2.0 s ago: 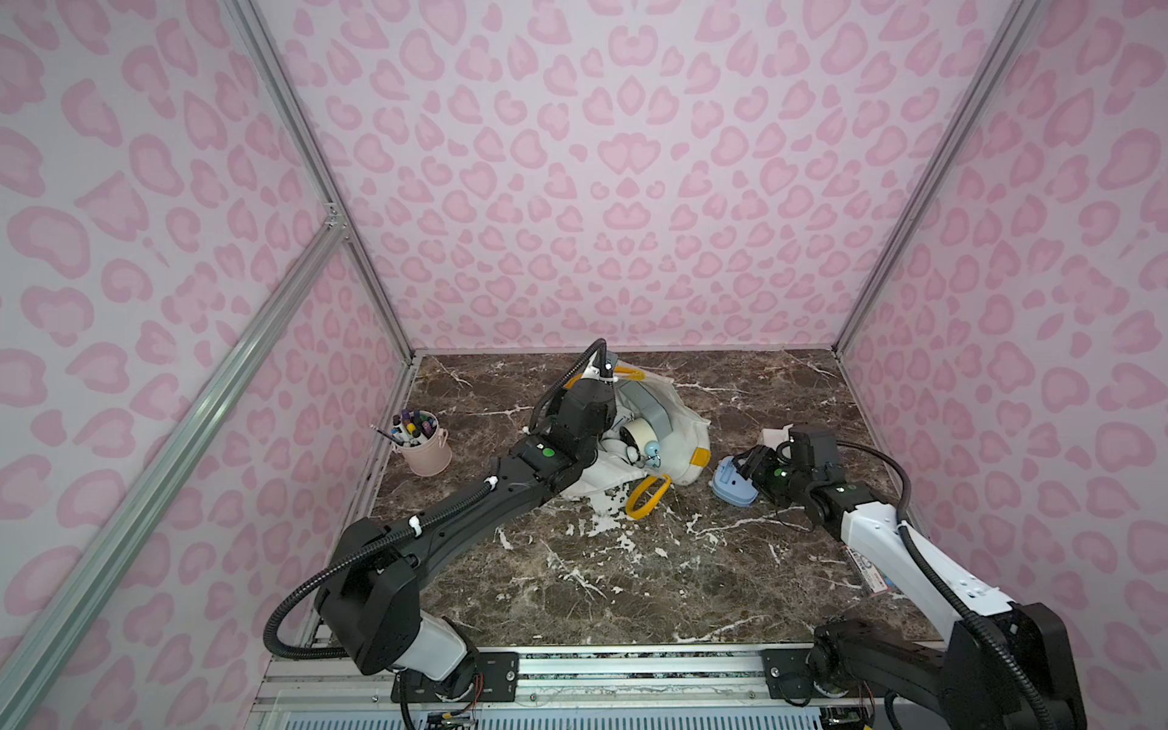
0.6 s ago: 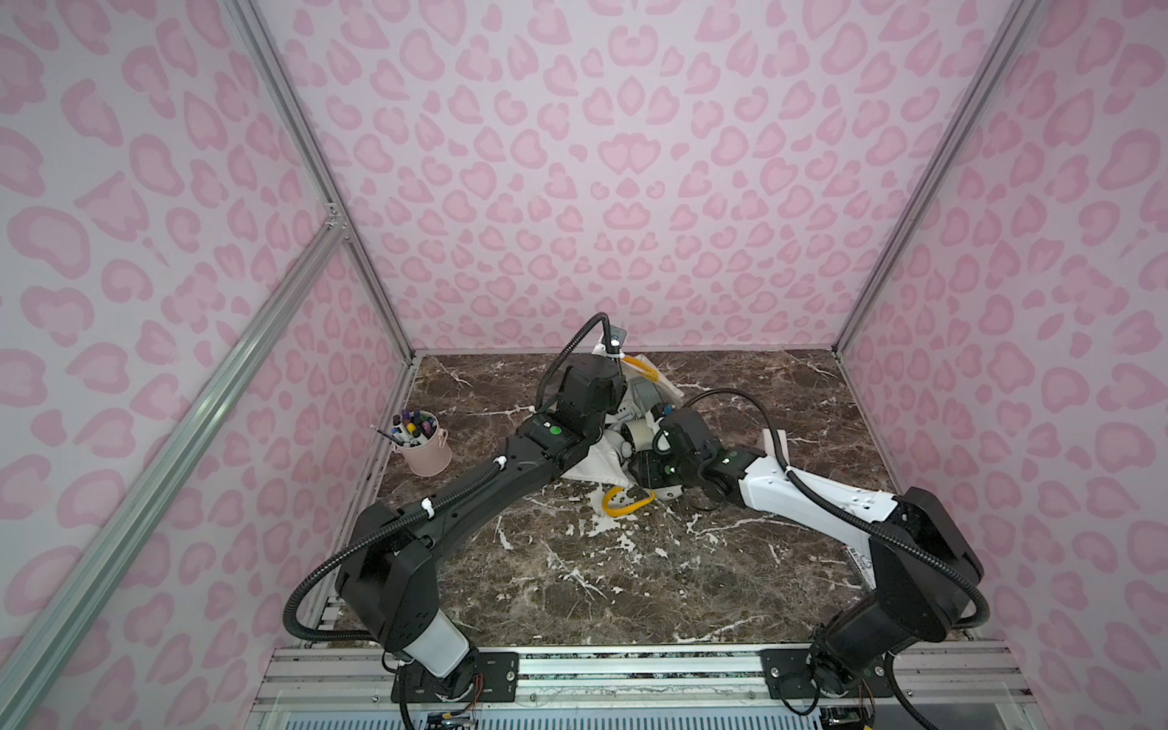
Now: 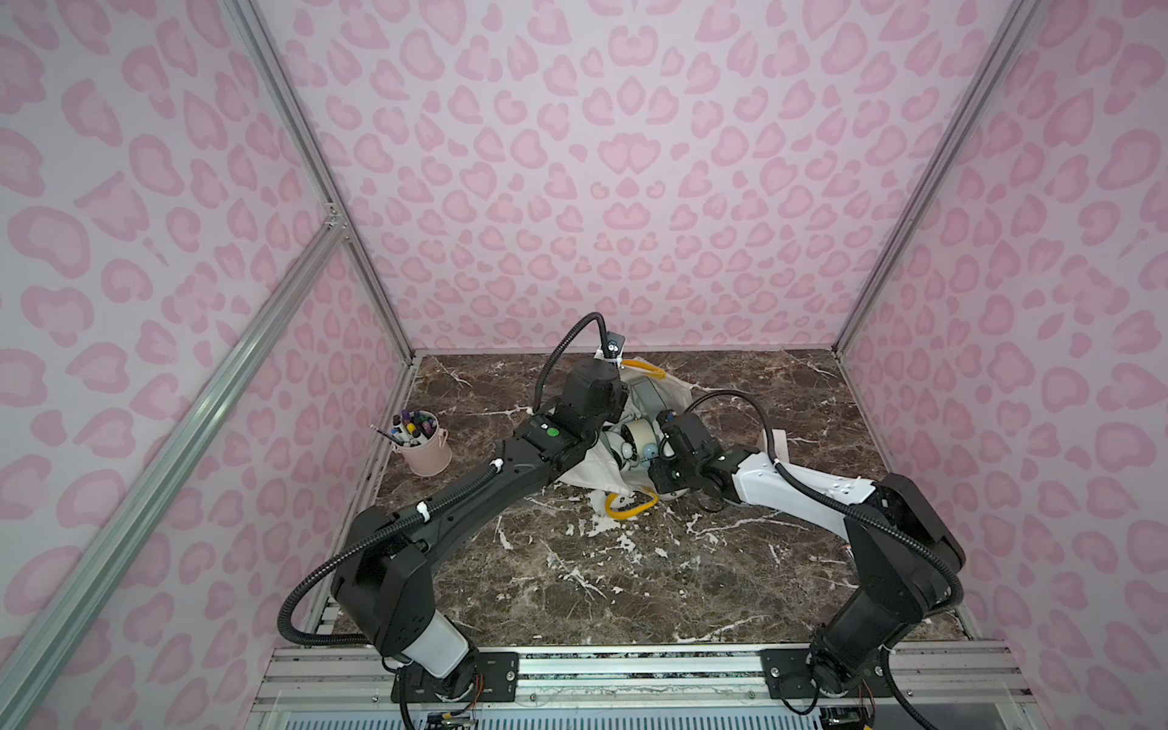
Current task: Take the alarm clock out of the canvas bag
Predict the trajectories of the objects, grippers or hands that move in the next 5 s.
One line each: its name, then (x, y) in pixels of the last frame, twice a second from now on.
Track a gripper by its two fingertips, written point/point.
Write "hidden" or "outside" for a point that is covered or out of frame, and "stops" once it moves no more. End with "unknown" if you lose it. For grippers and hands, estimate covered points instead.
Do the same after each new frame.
round cream and blue alarm clock: (641, 440) (641, 440) (641, 440) (642, 441) (645, 446) (653, 447) (662, 450) (682, 452) (706, 450) (728, 445) (743, 443)
robot's right gripper: (650, 473)/(667, 469) (648, 470)/(661, 466) (651, 466)/(652, 465) (652, 462)/(653, 462) (657, 467)/(658, 467) (665, 463)/(666, 463) (675, 462)/(676, 462) (694, 473)/(695, 473) (730, 464)/(731, 464) (750, 456)/(751, 456) (755, 449)/(756, 449)

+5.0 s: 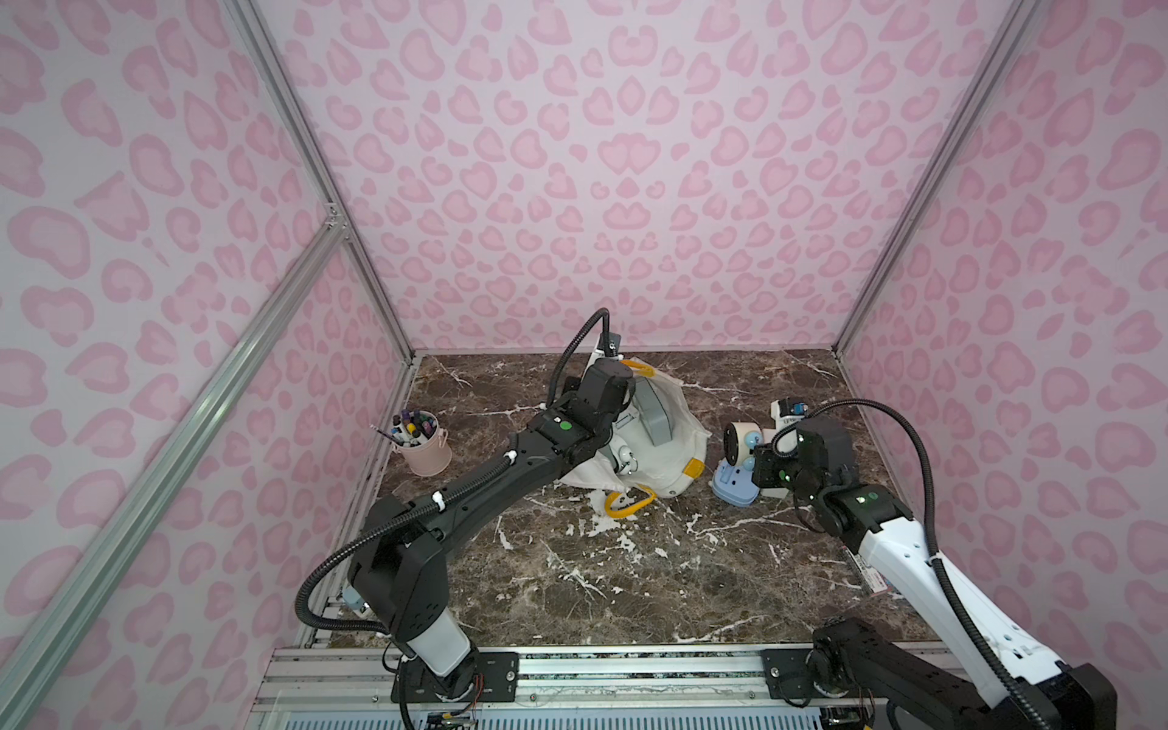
round cream and blue alarm clock: (743, 443) (734, 432) stops
robot's right gripper: (755, 449)/(756, 449) (741, 431)/(742, 431) (731, 421)/(732, 421) (731, 442)/(732, 442) (729, 446)/(736, 447) (725, 440)/(750, 441) (720, 443)/(752, 444) (691, 463)/(728, 455) (660, 470)/(703, 454) (644, 459)/(682, 442) (647, 446)/(681, 431)

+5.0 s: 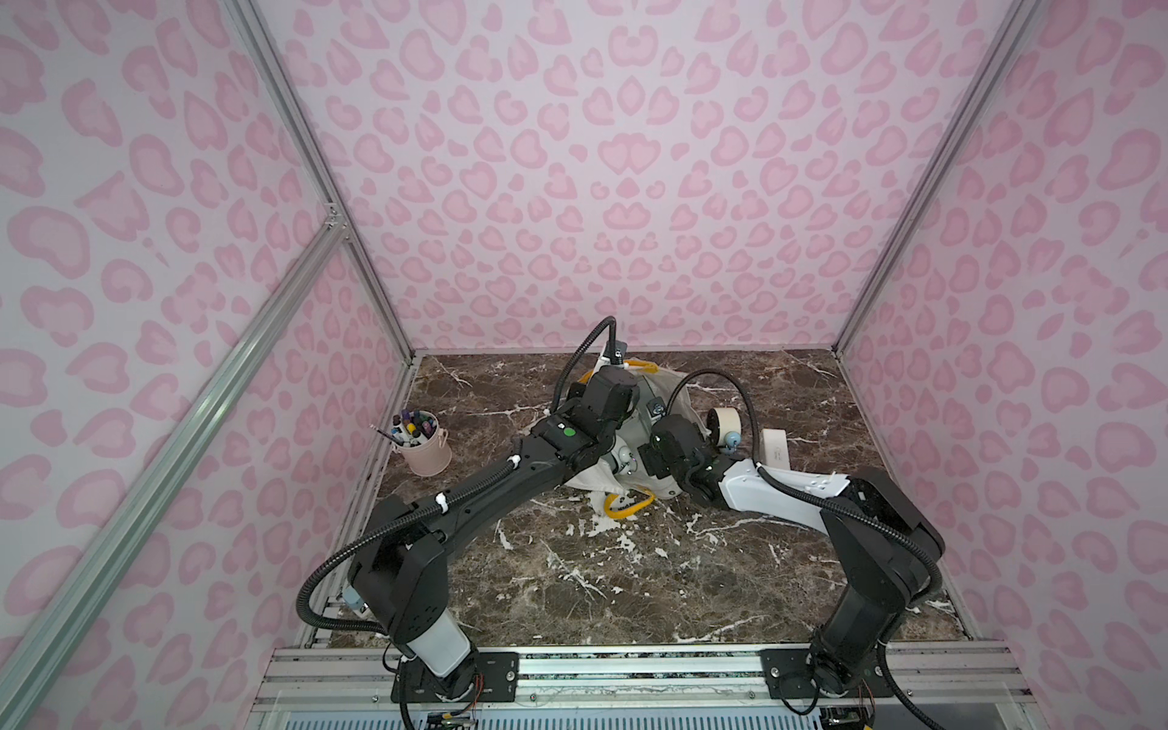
canvas bag with yellow handles: (626, 434) (626, 436) (626, 436) (628, 438) (628, 438) (626, 435) (624, 433) (619, 431) (610, 428) (603, 427) (595, 429)
grey rectangular alarm clock: (652, 411) (650, 409) (648, 407) (648, 407) (648, 407) (648, 407) (650, 409) (657, 412) (672, 415) (698, 408) (704, 412)
white twin-bell alarm clock: (617, 454) (617, 454) (617, 454) (617, 454) (617, 454) (617, 454) (617, 454) (615, 454) (608, 451) (598, 449) (593, 452)
robot's left gripper: (595, 380)/(598, 381) (598, 381)/(601, 381) (602, 381)/(605, 382) (603, 386)/(606, 387) (601, 385)/(604, 386) (598, 385)/(601, 386) (593, 383)/(596, 384) (587, 386)/(589, 387) (567, 392)/(570, 393) (557, 396)/(560, 397) (547, 401)/(550, 402)
robot's right gripper: (647, 446)/(681, 431) (642, 438)/(674, 422) (644, 433)/(675, 418) (644, 431)/(666, 419) (644, 431)/(660, 422) (646, 436)/(661, 428) (650, 443)/(667, 436) (660, 446)/(678, 439) (672, 452)/(690, 444) (699, 443)/(718, 438) (705, 444)/(725, 439)

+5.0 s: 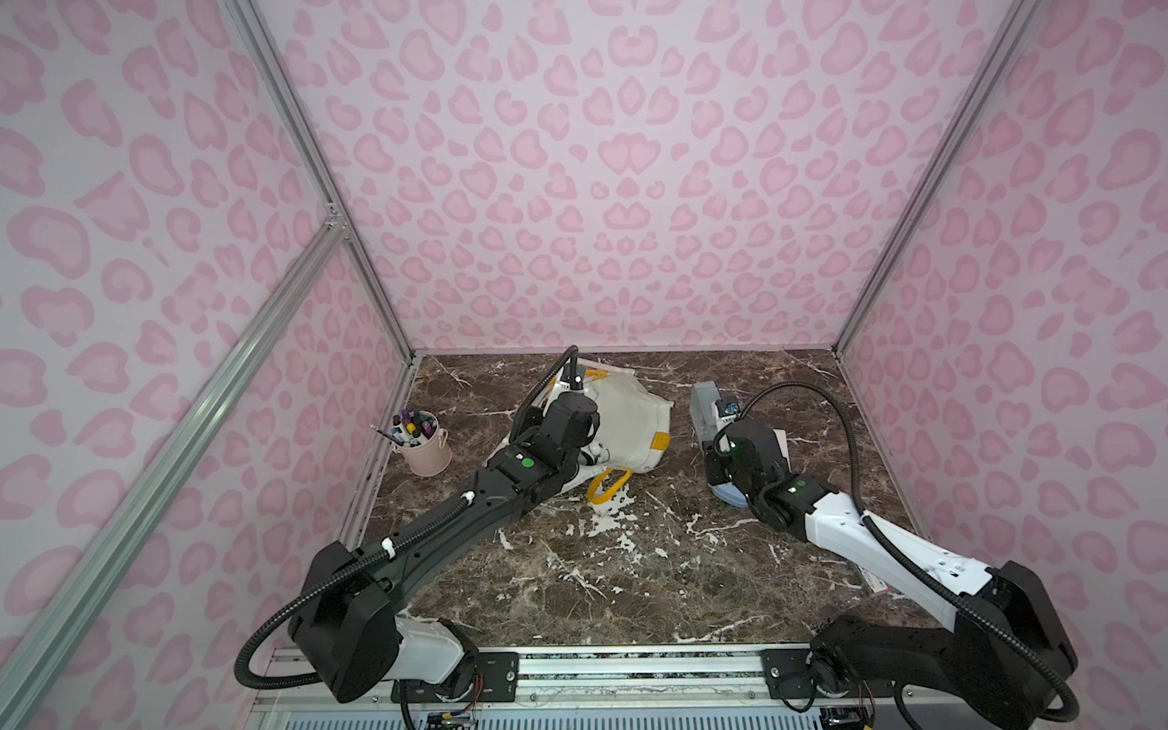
robot's left gripper: (546, 401)/(549, 402) (546, 402)/(549, 403) (550, 403)/(553, 404) (551, 403)/(554, 404) (553, 401)/(556, 402) (554, 400)/(557, 401) (554, 400)/(557, 401) (556, 398)/(559, 399) (562, 393)/(565, 394) (570, 383)/(573, 384) (572, 386)/(574, 387)
robot's right gripper: (704, 444)/(723, 439) (696, 443)/(714, 440) (690, 435)/(708, 432) (691, 433)/(709, 431) (692, 433)/(710, 431) (691, 438)/(712, 436) (691, 436)/(719, 434) (677, 433)/(705, 431) (608, 465)/(630, 452) (569, 501)/(587, 481) (573, 493)/(593, 473)

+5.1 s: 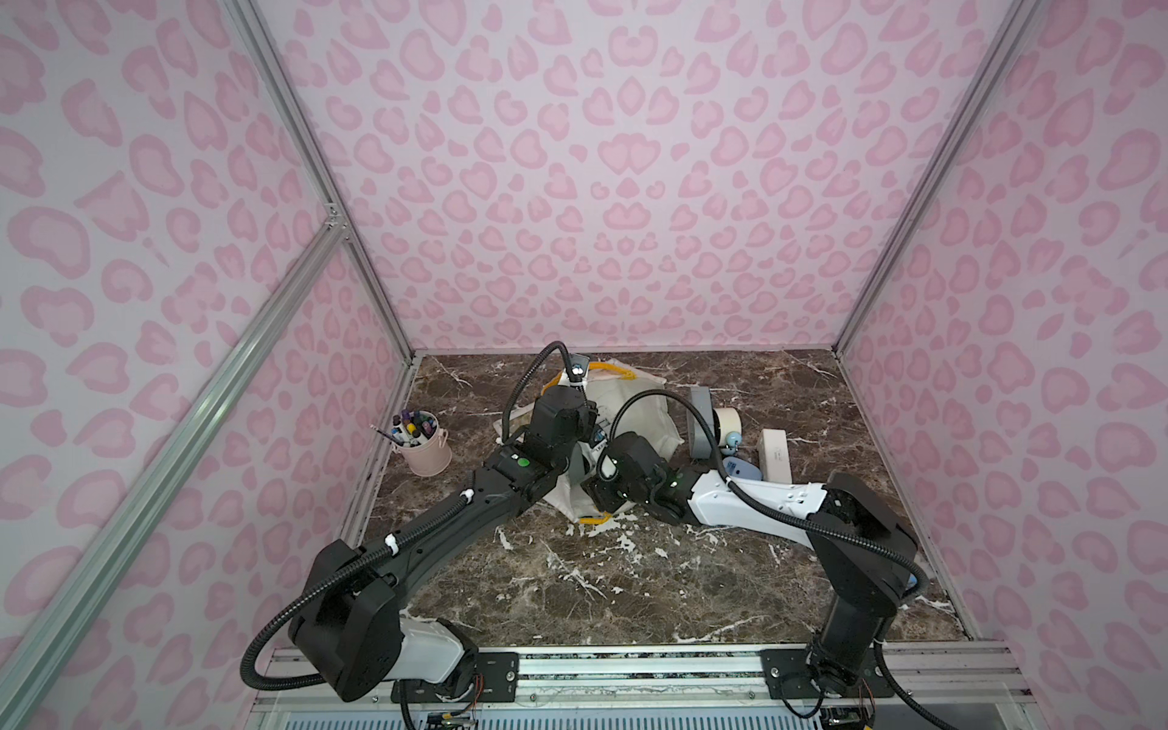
grey-green square alarm clock: (580, 464) (580, 464) (580, 460) (580, 460) (580, 460) (580, 460) (580, 460) (584, 463) (589, 466) (599, 466) (609, 463)
robot's right gripper: (582, 486)/(605, 467) (587, 477)/(612, 458) (571, 470)/(598, 449) (556, 465)/(582, 444) (558, 465)/(576, 451) (559, 464)/(573, 453) (562, 466)/(575, 455) (570, 471)/(583, 459) (581, 474)/(594, 462) (596, 472)/(609, 461) (618, 471)/(630, 459)

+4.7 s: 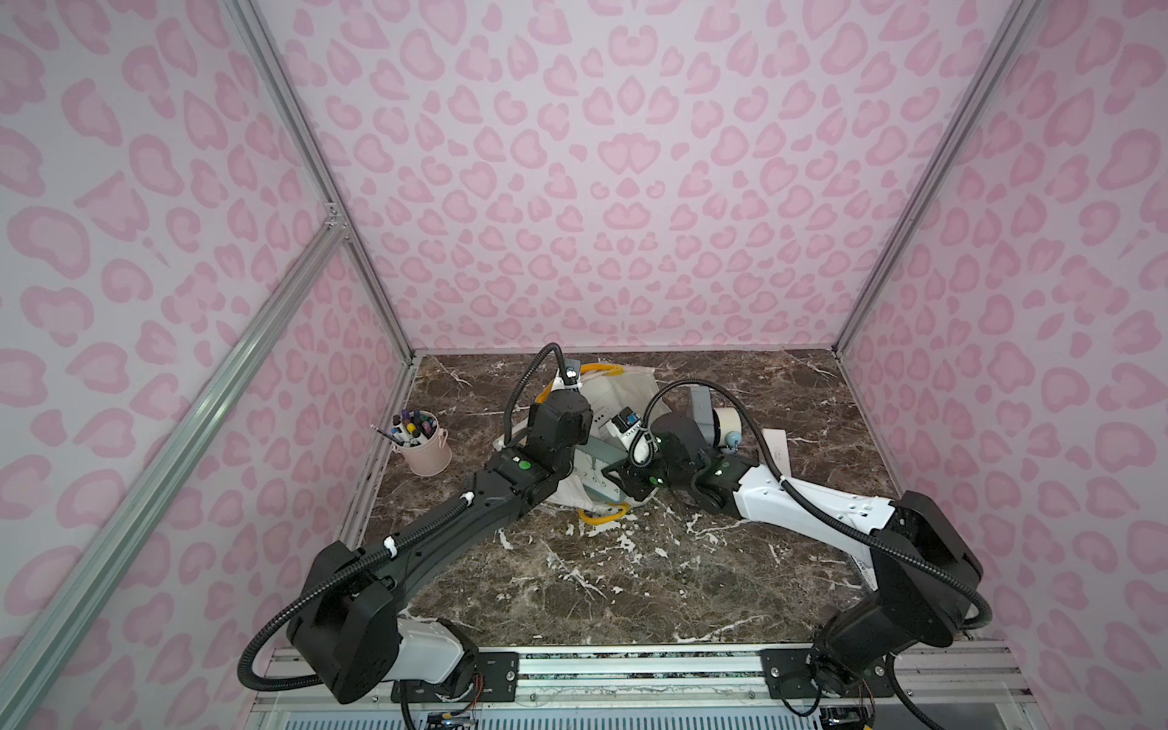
canvas bag with yellow handles: (589, 436) (589, 436) (589, 436) (589, 439) (583, 443) (572, 447) stops
grey-green square alarm clock: (604, 465) (612, 462) (620, 458) (634, 452) (654, 443) (670, 433) (671, 423) stops
white twin-bell alarm clock: hidden hidden hidden (593, 466) (581, 466) (561, 470) (548, 473) stops
robot's left gripper: (562, 394)/(565, 394) (562, 395)/(565, 395) (563, 395)/(566, 395) (554, 397)/(557, 397) (524, 401)/(527, 402) (501, 401)/(504, 401) (493, 400)/(496, 401) (497, 400)/(501, 401) (502, 401)/(506, 402) (511, 398)/(515, 399) (516, 399)/(519, 400)
robot's right gripper: (603, 472)/(616, 460) (627, 468)/(639, 457) (627, 459)/(640, 449) (642, 458)/(656, 447) (665, 451)/(680, 443) (679, 439)/(696, 433) (675, 432)/(693, 428) (665, 427)/(684, 424) stops

